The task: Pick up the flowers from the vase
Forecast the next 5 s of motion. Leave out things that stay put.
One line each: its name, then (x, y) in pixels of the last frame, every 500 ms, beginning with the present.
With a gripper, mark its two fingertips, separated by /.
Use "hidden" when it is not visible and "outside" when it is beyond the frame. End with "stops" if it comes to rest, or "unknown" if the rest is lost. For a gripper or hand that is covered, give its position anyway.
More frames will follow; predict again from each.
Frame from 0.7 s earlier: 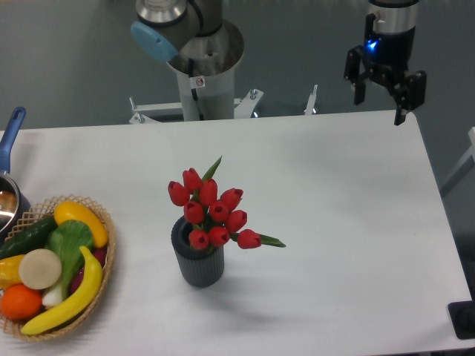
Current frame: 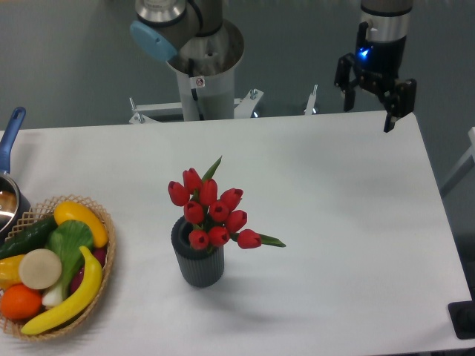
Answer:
red tulip bouquet: (212, 217) (212, 217) (212, 217) (212, 217) (212, 217) (212, 217) (212, 217) (207, 218) (204, 220) (202, 215) (217, 193)
gripper: (379, 132)/(342, 112) (358, 146)/(321, 127) (324, 175)/(288, 156) (288, 210)/(253, 184) (256, 216)/(222, 187) (232, 229)/(201, 197) (223, 243)/(194, 210) (211, 247)/(187, 218) (201, 242)/(187, 224) (203, 234)/(188, 217) (211, 220)/(192, 202)

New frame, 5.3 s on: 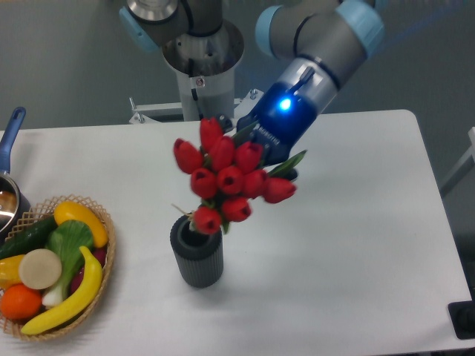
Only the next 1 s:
red tulip bouquet: (228, 178) (355, 152) (420, 154)
gripper: (220, 205)/(199, 186) (341, 180)/(312, 167) (420, 177)/(391, 170)

